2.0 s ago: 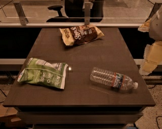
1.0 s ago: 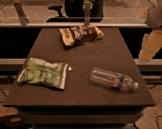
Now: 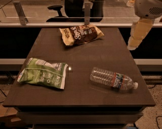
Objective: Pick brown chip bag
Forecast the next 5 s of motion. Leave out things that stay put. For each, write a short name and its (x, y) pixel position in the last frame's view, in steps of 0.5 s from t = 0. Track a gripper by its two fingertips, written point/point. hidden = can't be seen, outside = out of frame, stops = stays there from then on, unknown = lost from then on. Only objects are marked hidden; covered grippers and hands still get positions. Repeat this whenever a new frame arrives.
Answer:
robot gripper with yellow fingers: (131, 49)/(127, 4) (123, 47)/(117, 5) (115, 45)/(108, 5) (108, 46)/(103, 8) (102, 45)/(99, 7) (104, 43)/(100, 4) (103, 39)/(99, 1) (101, 40)/(96, 3) (98, 41)/(93, 6) (95, 42)/(89, 8) (92, 42)/(85, 11)

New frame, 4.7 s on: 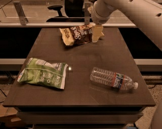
brown chip bag: (80, 35) (80, 35) (80, 35) (80, 35) (80, 35) (80, 36) (80, 35) (81, 34) (83, 33) (84, 31) (84, 27)
robot gripper with yellow fingers: (94, 42)/(88, 9) (90, 43)/(83, 12) (86, 44)/(79, 15) (85, 47)/(76, 19) (85, 48)/(76, 22) (84, 48)/(76, 26) (82, 43)/(77, 29) (81, 37)/(79, 31) (83, 36)/(80, 30) (85, 33)/(83, 27) (85, 30)/(83, 24)

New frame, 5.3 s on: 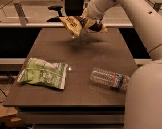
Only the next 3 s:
brown chip bag: (83, 25) (83, 20) (83, 15) (84, 11) (85, 9) (85, 8) (87, 9)
robot gripper with yellow fingers: (85, 28)/(83, 22) (85, 24)/(83, 17) (86, 20)/(84, 13) (86, 16)/(84, 9) (86, 13)/(85, 7) (87, 12)/(85, 5) (87, 12)/(86, 5)

